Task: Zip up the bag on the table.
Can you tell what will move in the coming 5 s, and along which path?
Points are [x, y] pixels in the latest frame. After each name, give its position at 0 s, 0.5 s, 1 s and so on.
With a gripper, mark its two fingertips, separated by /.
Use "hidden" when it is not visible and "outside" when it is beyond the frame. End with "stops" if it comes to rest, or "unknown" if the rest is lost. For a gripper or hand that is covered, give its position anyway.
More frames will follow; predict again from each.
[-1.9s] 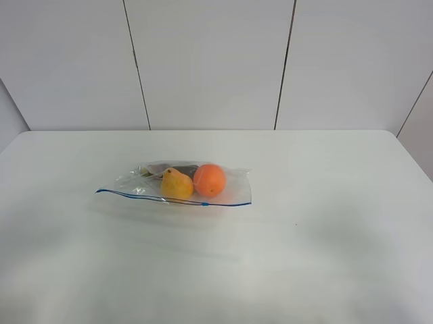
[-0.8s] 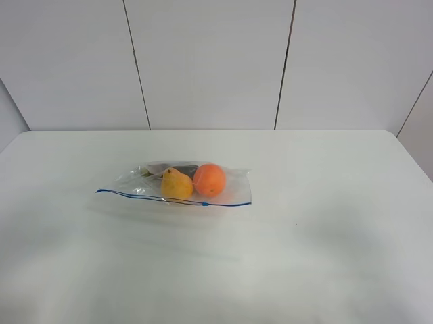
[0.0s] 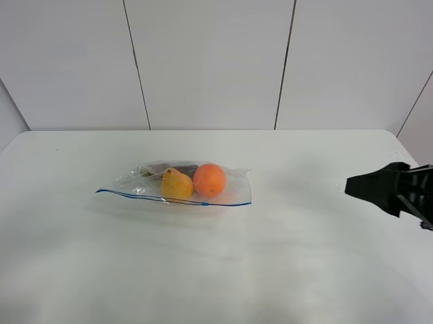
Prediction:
left gripper: outside outside outside outside outside outside outside outside [51, 200]/[46, 217] [107, 175]/[135, 241] [166, 196]/[184, 252]
right gripper: [347, 181]/[345, 192] [281, 186]/[300, 201] [260, 190]/[276, 207] [241, 187]/[255, 207] [224, 195]/[236, 210] [227, 201]/[230, 205] [227, 200]/[228, 204] [226, 200]/[227, 205] [225, 203]/[227, 207] stops

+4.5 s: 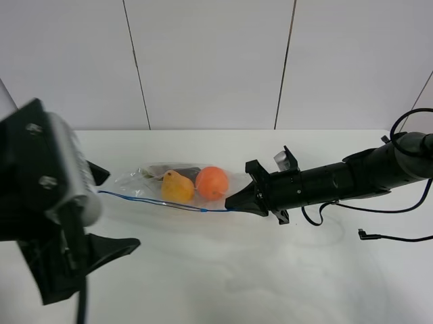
left gripper: [110, 173]/[140, 242] [168, 197]/[186, 253] [196, 214]/[204, 259] [198, 207]/[204, 244] [199, 197]/[204, 229] [199, 199]/[203, 229] [200, 202]/[202, 226] [202, 208]/[203, 217] [196, 208]/[196, 212] [165, 199]/[166, 203] [130, 190]/[132, 194]

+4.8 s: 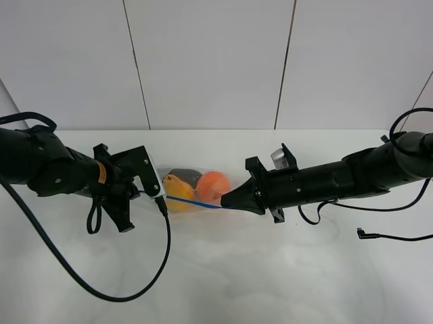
left gripper: [139, 191]/[140, 195] [118, 188]/[119, 192] [106, 186]/[107, 190] [105, 187]/[108, 193] [104, 188]/[109, 197] [89, 158]/[79, 172] [66, 146]/[55, 162] [41, 119]/[38, 134] [19, 112]/[18, 124] outside outside
right gripper: [221, 201]/[222, 205] [220, 202]/[221, 206] [219, 202]/[221, 206] [220, 203]/[221, 208] [221, 206]/[222, 210] [222, 207]/[224, 211] [224, 210]/[225, 215] [225, 212]/[227, 217] [226, 215]/[228, 220] stops

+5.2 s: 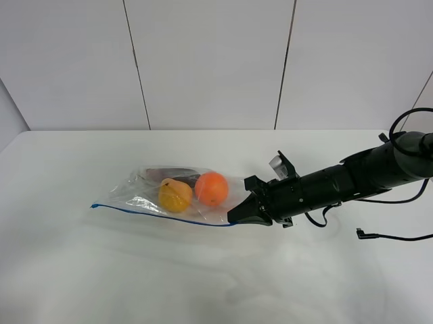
right gripper: [227, 217]/[229, 221] [228, 217]/[229, 222] [227, 216]/[233, 223] [227, 216]/[246, 225] [257, 194]/[283, 205] [305, 165]/[335, 176] [330, 157]/[368, 170] [346, 155]/[389, 166] [361, 156]/[410, 163] [386, 138]/[432, 146] outside

